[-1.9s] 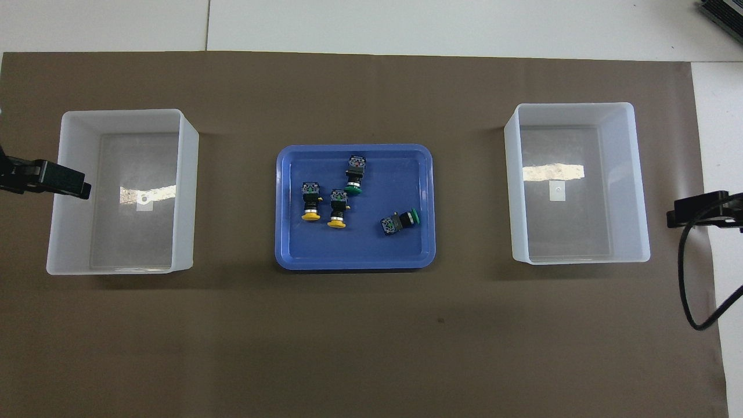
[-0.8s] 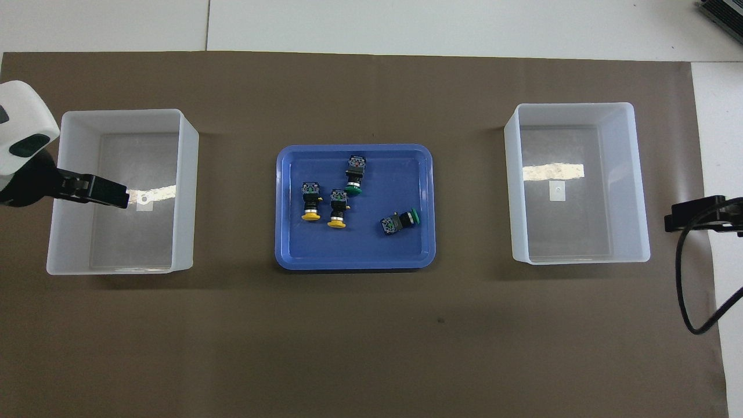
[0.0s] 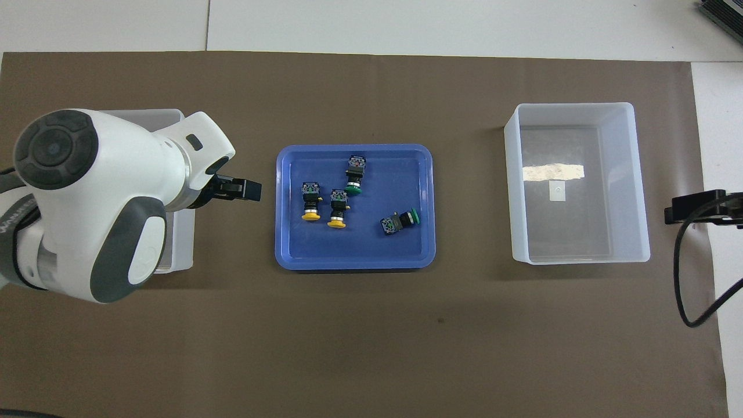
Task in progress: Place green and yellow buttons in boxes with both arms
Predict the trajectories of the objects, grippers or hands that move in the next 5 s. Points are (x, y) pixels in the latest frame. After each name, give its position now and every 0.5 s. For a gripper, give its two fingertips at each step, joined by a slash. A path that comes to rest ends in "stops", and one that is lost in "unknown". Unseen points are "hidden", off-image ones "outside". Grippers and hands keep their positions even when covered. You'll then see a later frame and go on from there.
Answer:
yellow push button: (311, 201) (311, 201) (311, 201) (311, 201) (311, 202) (309, 202) (264, 191) (190, 176) (116, 169) (99, 169) (95, 174)
robot's left gripper: (249, 191)/(199, 186) (281, 183)/(234, 179) (310, 187)/(267, 186) (328, 191)/(288, 192) (323, 192)/(300, 193) (321, 192)/(304, 193) (275, 178)/(255, 181) (202, 164)/(181, 169) (123, 158)/(102, 162) (84, 157)/(63, 160) (105, 162)/(84, 164)
robot's right gripper: (732, 220)/(667, 216) (733, 220)/(667, 217) outside/(677, 200) outside/(685, 196) outside/(694, 181) outside/(679, 171) (689, 186)/(629, 161) (549, 198)/(509, 163) (432, 210)/(407, 174) (404, 232)/(380, 199) (408, 236)/(385, 204)

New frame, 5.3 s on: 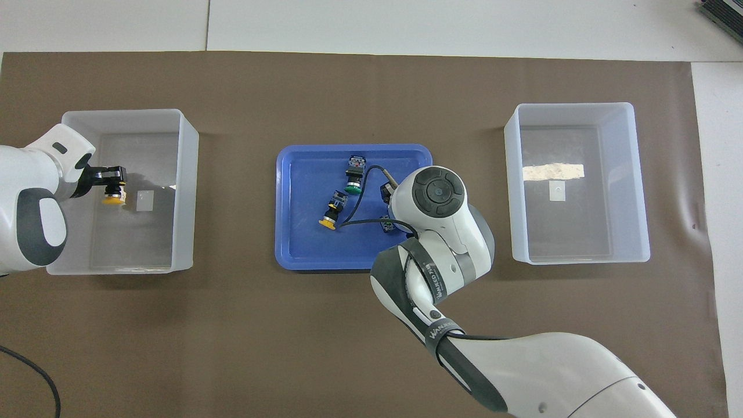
yellow push button: (333, 210) (333, 210) (333, 210) (333, 210) (333, 210) hidden hidden (241, 176) (188, 164) (118, 149) (148, 162)
green push button: (399, 222) (457, 199) (557, 189) (583, 196) (577, 200) (573, 198) stops
robot's left gripper: (121, 174)/(101, 176) (126, 167)/(82, 170) (165, 171)/(117, 168) (258, 185)/(212, 176) (332, 201)/(290, 188) (356, 213)/(322, 204) (337, 201)/(324, 198) (271, 178)/(255, 177) (180, 152)/(164, 155) (124, 144)/(108, 146) (156, 158)/(142, 160)
robot's right gripper: (400, 226)/(389, 209) (446, 202)/(435, 185) (574, 192)/(557, 180) (583, 195)/(566, 191) (573, 204)/(557, 201) (574, 199)/(558, 197) (580, 192)/(552, 188) (602, 178)/(558, 166) (462, 180)/(420, 165) (390, 187)/(350, 176) (379, 175)/(340, 166)

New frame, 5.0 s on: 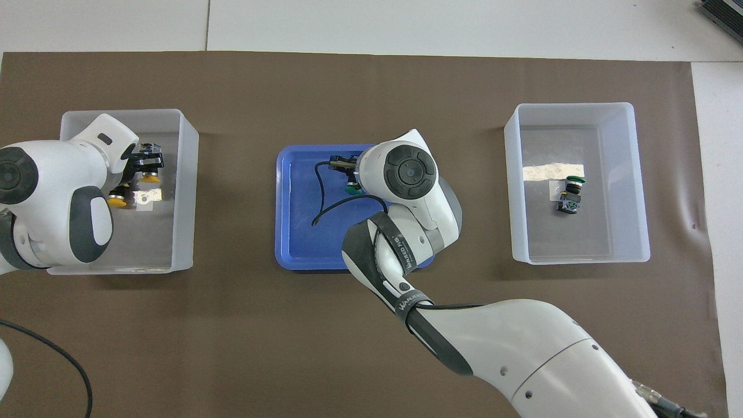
green push button: (355, 175) (357, 175) (364, 170) (442, 149) (530, 163) (555, 192) (551, 199) stops
robot's left gripper: (157, 159)/(142, 160) (166, 155)/(123, 159) (139, 160)/(88, 161) (93, 168)/(28, 167) (87, 188)/(21, 187) (81, 187)/(15, 187) (85, 195)/(20, 195) stops
robot's right gripper: (379, 175)/(340, 166) (376, 175)/(340, 167) (365, 175)/(348, 171) (439, 142)/(421, 134) (547, 159)/(528, 154) (556, 192)/(539, 189) (564, 198)/(531, 191) (591, 179)/(548, 170) (655, 183)/(599, 173) (732, 197)/(666, 191) (723, 204)/(658, 195)

